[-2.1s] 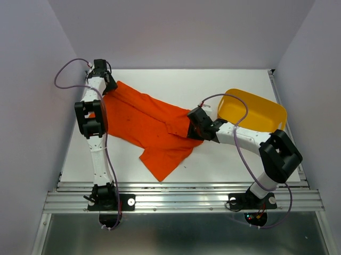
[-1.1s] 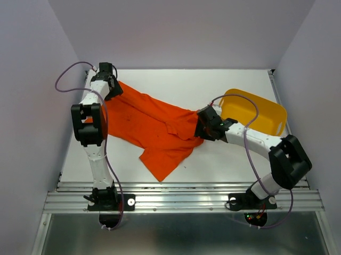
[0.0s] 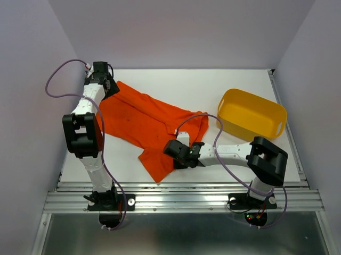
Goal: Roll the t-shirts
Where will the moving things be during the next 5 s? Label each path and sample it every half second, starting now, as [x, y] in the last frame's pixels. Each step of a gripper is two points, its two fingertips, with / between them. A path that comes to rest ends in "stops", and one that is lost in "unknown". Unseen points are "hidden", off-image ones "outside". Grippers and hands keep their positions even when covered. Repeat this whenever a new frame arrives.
robot's left gripper: [108, 97]/[116, 93] [108, 97]/[117, 93] [109, 97]/[117, 93] [109, 97]/[117, 93] [109, 97]/[117, 93] [109, 97]/[117, 93] [109, 99]/[118, 95] [109, 99]/[118, 95] [110, 100]/[119, 96] [113, 102]/[121, 98] [115, 97]/[120, 94]
robot's right gripper: [177, 164]/[177, 164] [178, 164]/[185, 164] [194, 138]/[200, 140] [191, 139]/[196, 140] [190, 140]/[192, 140] [189, 138]/[189, 138] [180, 140]/[180, 140] [174, 140]/[174, 140] [175, 145]/[175, 145] [178, 147]/[178, 147] [179, 146]/[179, 146]

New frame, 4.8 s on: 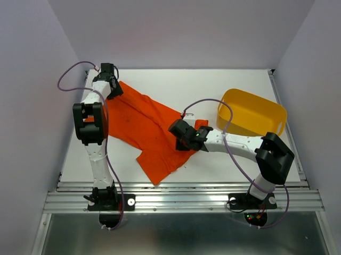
robot's right gripper: [179, 146]/[179, 146] [179, 146]/[179, 146] [179, 146]/[179, 146] [180, 146]/[180, 146] [180, 146]/[180, 146] [180, 146]/[180, 146] [180, 144]/[180, 144] [181, 143]/[181, 143] [181, 143]/[181, 143] [179, 145]/[179, 145] [175, 156]/[182, 156]

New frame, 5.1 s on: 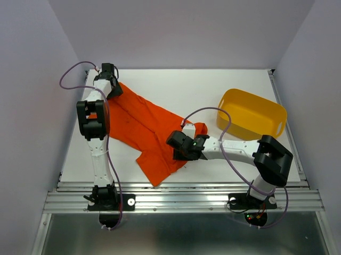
orange t-shirt: [148, 132] [148, 132] [149, 133] [149, 133] [149, 133] [150, 132] [151, 131] [158, 126] [165, 121] stops
yellow plastic bin: [251, 114] [251, 114] [251, 114] [251, 114] [251, 114] [251, 114] [252, 114] [259, 114] [266, 115] stops
robot's left gripper: [110, 99]/[119, 95] [111, 96]/[123, 91] [122, 103]/[135, 98] [122, 105]/[134, 101] [121, 105]/[133, 101] [119, 105]/[132, 101] [119, 105]/[131, 101] [132, 98]/[144, 94] [129, 95]/[141, 91] [102, 100]/[115, 93] [104, 114]/[117, 107]
robot's right gripper: [176, 155]/[183, 156] [196, 135]/[200, 136] [195, 123]/[198, 123] [198, 130]/[200, 130] [203, 136]/[204, 136] [202, 133]/[204, 133] [207, 127]/[208, 127] [220, 122]/[222, 122] [218, 116]/[222, 117] [188, 123]/[192, 123] [174, 133]/[177, 132]

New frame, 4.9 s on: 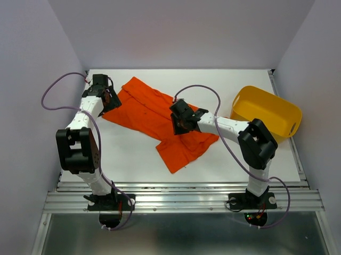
robot's left gripper: [104, 114]/[117, 107] [105, 114]/[118, 108] [105, 114]/[118, 108] [105, 116]/[118, 109] [106, 117]/[119, 110] [106, 117]/[119, 110] [106, 117]/[119, 110] [106, 118]/[119, 112] [107, 118]/[120, 112] [109, 119]/[122, 113] [114, 119]/[126, 113]
robot's right gripper: [175, 132]/[178, 132] [175, 135]/[179, 134] [180, 132]/[184, 132] [179, 128]/[183, 127] [179, 129]/[181, 129] [180, 129]/[180, 129] [176, 132]/[176, 132] [173, 134]/[173, 134] [169, 134]/[169, 134] [172, 130]/[177, 129] [205, 131]/[206, 131]

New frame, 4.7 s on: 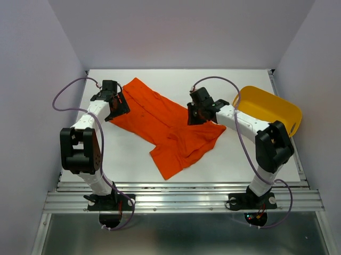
orange t-shirt: [164, 125] [164, 124] [165, 123] [165, 123] [165, 123] [165, 123] [165, 123] [165, 123] [166, 121] [168, 118] [168, 116]
robot's left gripper: [113, 118]/[126, 113] [113, 121]/[126, 115] [100, 122]/[112, 115] [100, 124]/[110, 117] [103, 124]/[110, 120] [106, 119]/[106, 119] [107, 118]/[107, 118] [108, 117]/[108, 117] [107, 107]/[107, 107] [110, 95]/[110, 95] [113, 96]/[113, 96]
robot's right gripper: [188, 124]/[190, 124] [208, 131]/[209, 131] [208, 125]/[210, 125] [192, 123]/[195, 123] [187, 148]/[190, 147] [171, 171]/[177, 167] [167, 171]/[173, 167] [171, 169]/[171, 169] [171, 157]/[171, 157] [181, 138]/[181, 138] [187, 127]/[187, 127]

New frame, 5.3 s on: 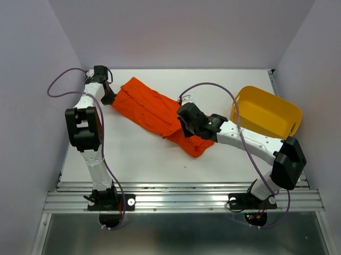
robot's left gripper: [111, 103]/[111, 103] [106, 111]/[106, 111] [105, 106]/[105, 106] [110, 100]/[110, 100] [112, 96]/[112, 96] [117, 96]/[117, 96] [113, 94]/[123, 90] [108, 106]/[117, 101] [113, 106]/[113, 106] [113, 104]/[113, 104] [109, 106]/[117, 102]
robot's right gripper: [185, 129]/[185, 129] [187, 137]/[187, 137] [189, 135]/[189, 135] [189, 128]/[189, 128] [195, 125]/[195, 125] [197, 122]/[197, 122] [200, 118]/[200, 118] [200, 119]/[200, 119] [200, 119]/[200, 119] [200, 114]/[200, 114] [196, 112]/[207, 111]

